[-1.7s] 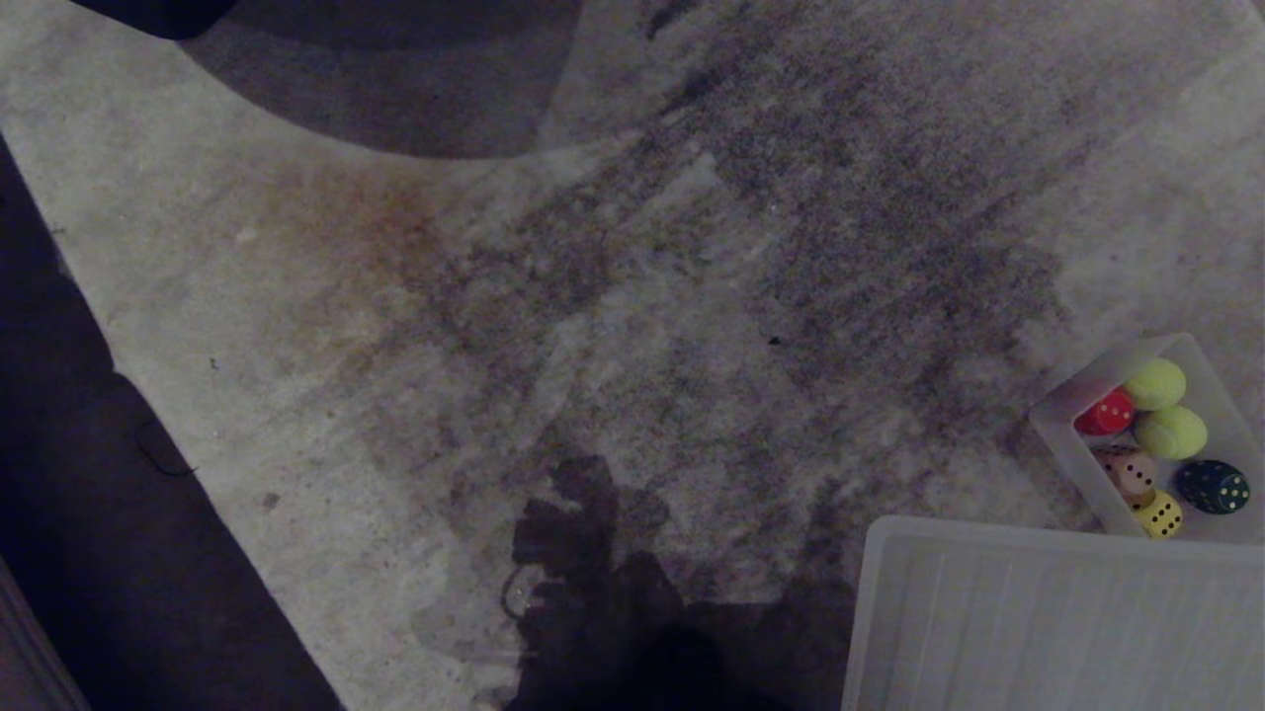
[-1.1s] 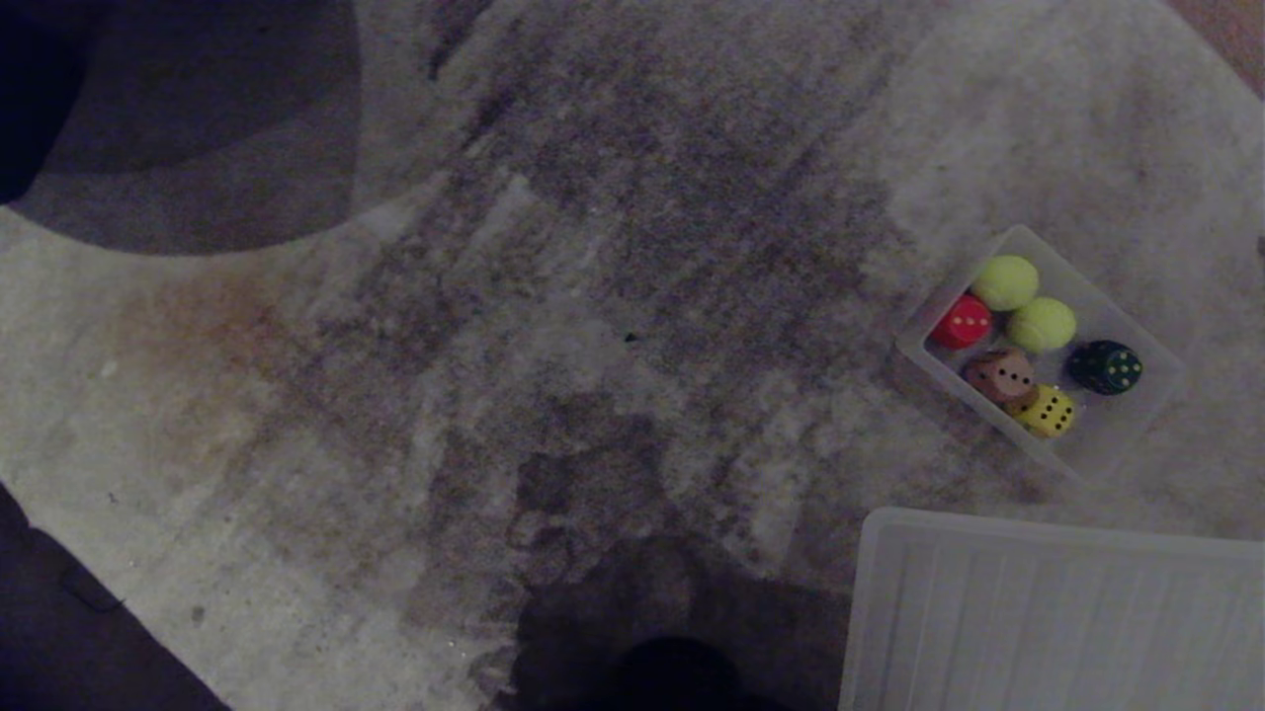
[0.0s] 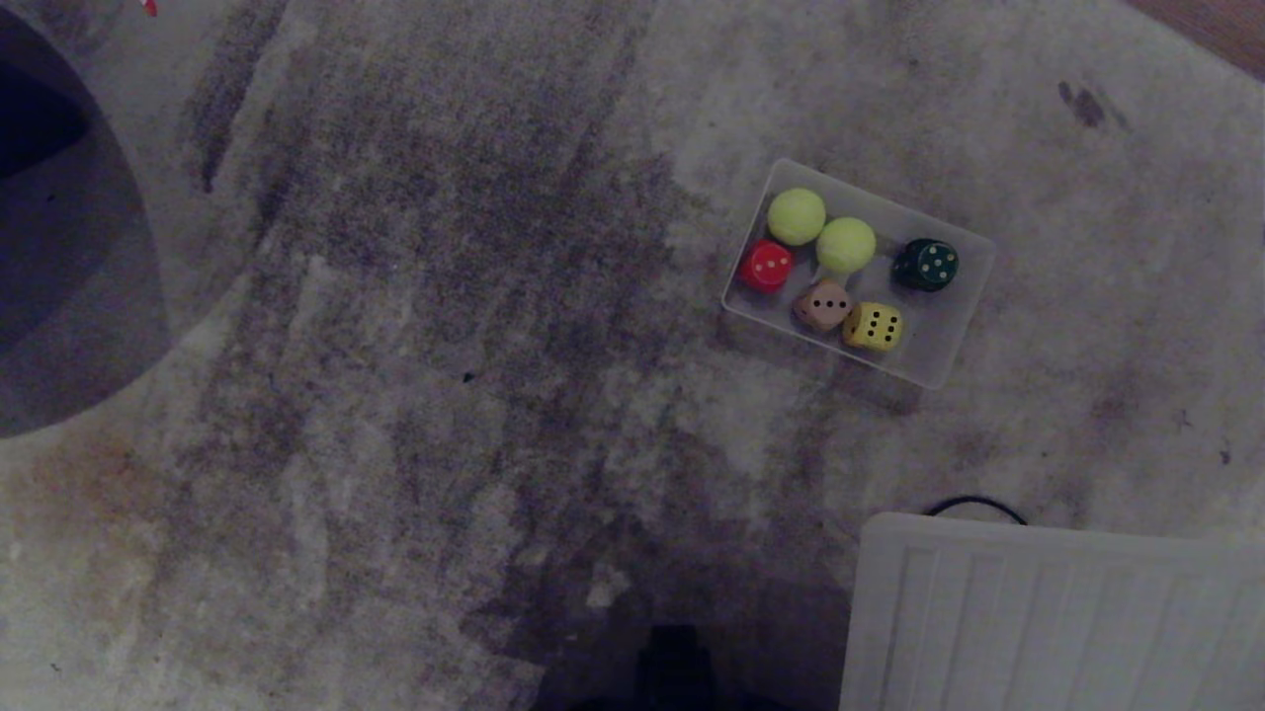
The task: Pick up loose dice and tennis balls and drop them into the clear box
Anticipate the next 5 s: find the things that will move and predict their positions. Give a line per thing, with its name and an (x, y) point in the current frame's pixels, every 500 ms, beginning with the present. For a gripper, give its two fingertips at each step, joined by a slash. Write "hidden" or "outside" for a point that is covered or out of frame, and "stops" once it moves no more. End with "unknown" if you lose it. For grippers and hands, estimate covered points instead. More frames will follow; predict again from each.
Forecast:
translucent plastic lid: (1087, 666) (1083, 662) (1083, 664) (1099, 643) (1110, 567) (1089, 364) (999, 269) (924, 198) (924, 200) (927, 204) (934, 216)
robot's right gripper: outside outside outside outside outside outside (1102, 317)/(1104, 318) (1029, 333)/(1031, 333) (1038, 321)/(1039, 321) (1042, 315)/(1043, 315) (1059, 317)/(1061, 317)

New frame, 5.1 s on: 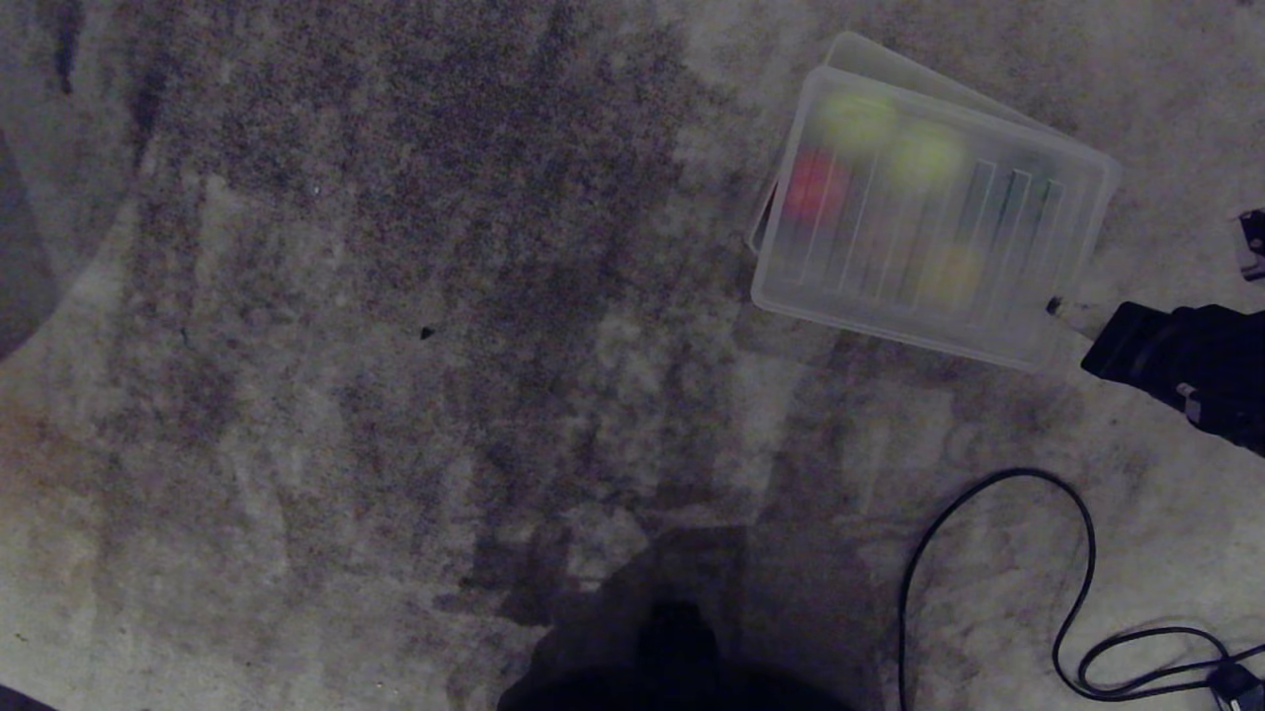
translucent plastic lid: (935, 217) (935, 214) (934, 215) (932, 216) (931, 217) (931, 217) (931, 217) (931, 217) (931, 207) (936, 194) (937, 192)
robot's right gripper: (1061, 317)/(1062, 317) (1064, 309)/(1065, 309) (1064, 302)/(1068, 304) (1037, 303)/(1089, 317) (1062, 321)/(1118, 351) (1029, 350)/(1031, 351) (973, 365)/(974, 366) (921, 370)/(922, 371) (903, 361)/(903, 362) stops

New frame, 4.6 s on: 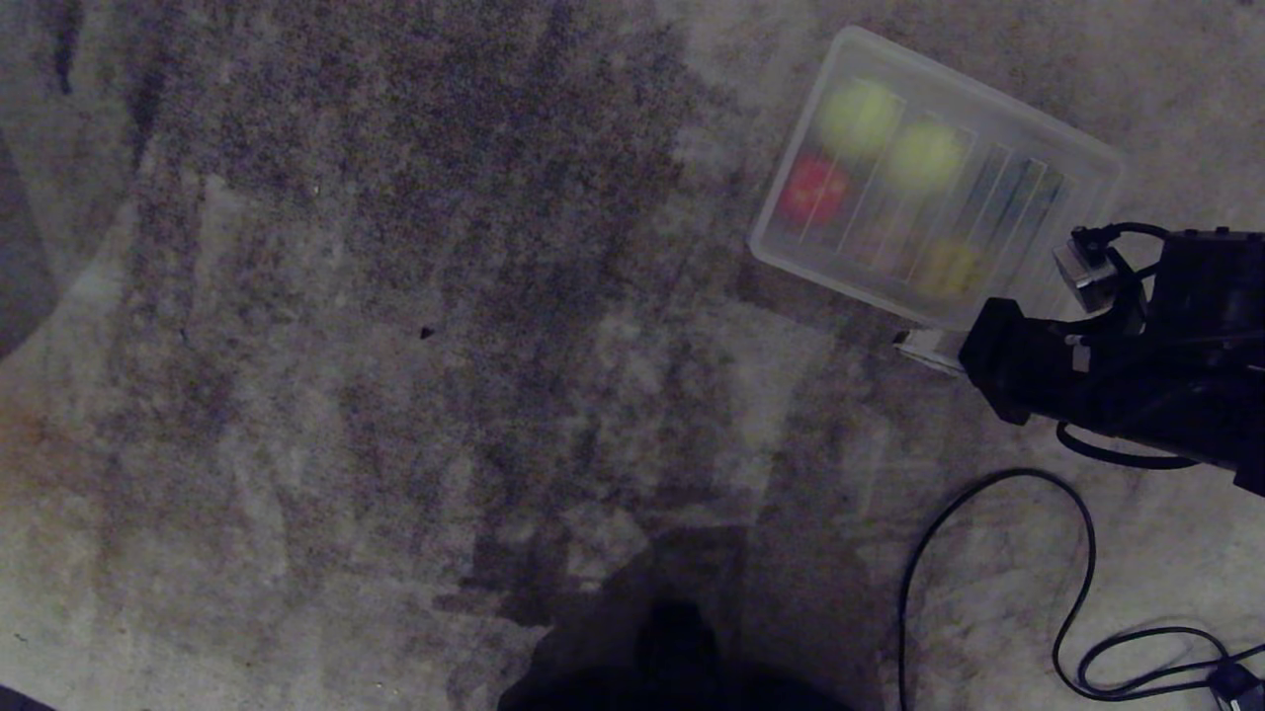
translucent plastic lid: (937, 192) (937, 192) (937, 192) (937, 192) (937, 192) (937, 192) (937, 192) (937, 192) (899, 231) (866, 267) (839, 300)
robot's right gripper: (904, 351)/(904, 352) (904, 355)/(904, 356) (986, 427)/(987, 428) (1171, 618)/(1172, 618) outside outside outside stops

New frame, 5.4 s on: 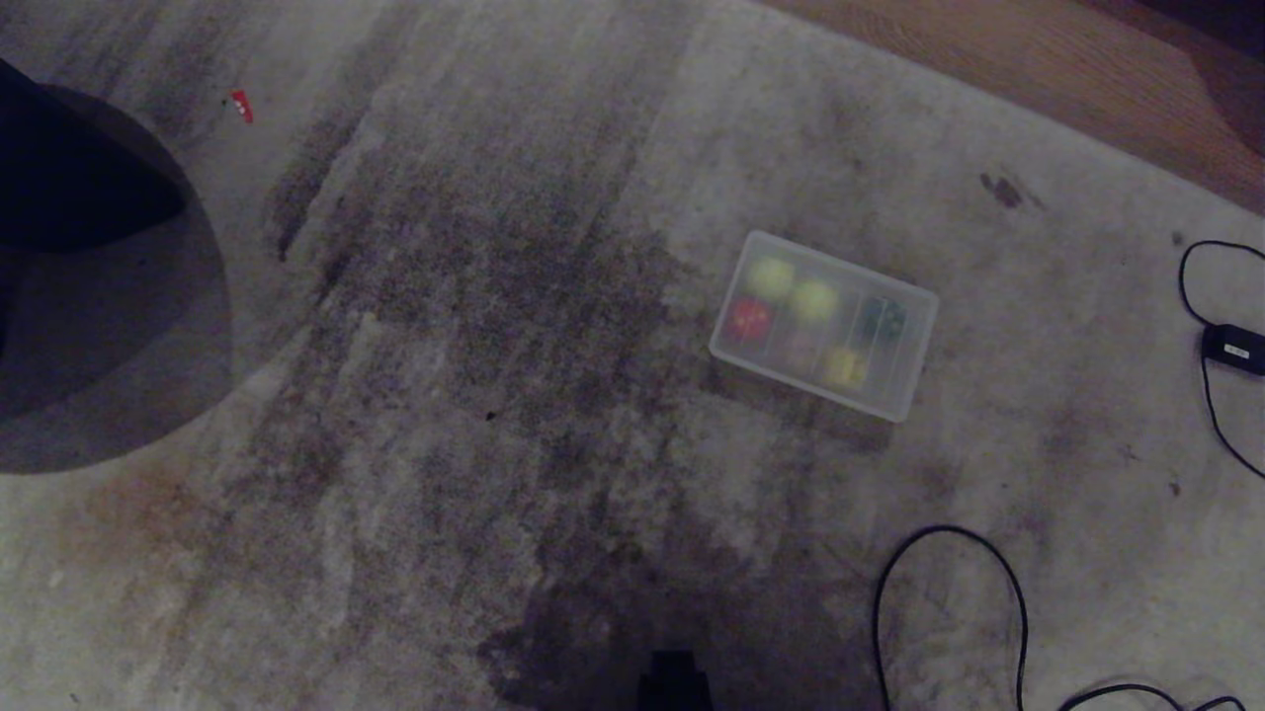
translucent plastic lid: (824, 324) (809, 354) (796, 382) (787, 409) (780, 437) (774, 465) (769, 494) (767, 522) (765, 551) (769, 563) (775, 569)

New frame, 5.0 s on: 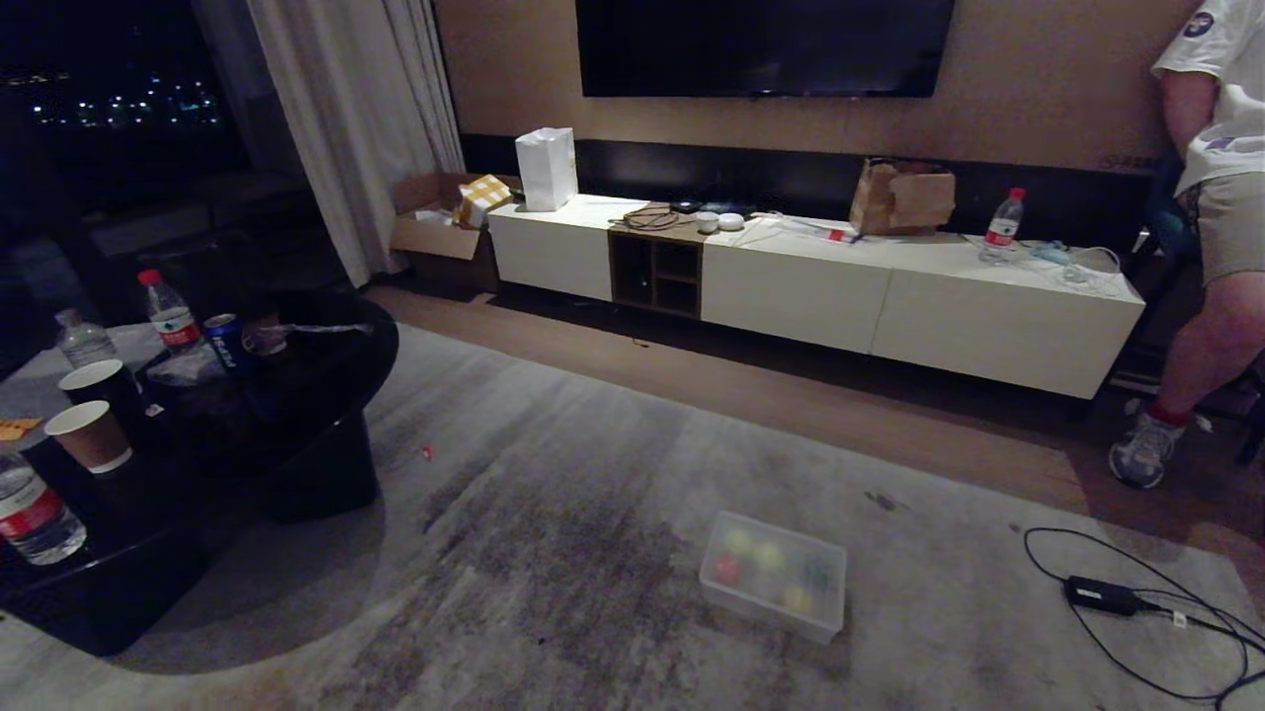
translucent plastic lid: (775, 569) (891, 611) (1024, 673) hidden hidden hidden hidden (1150, 694) (1131, 670) (1121, 654) (1121, 654)

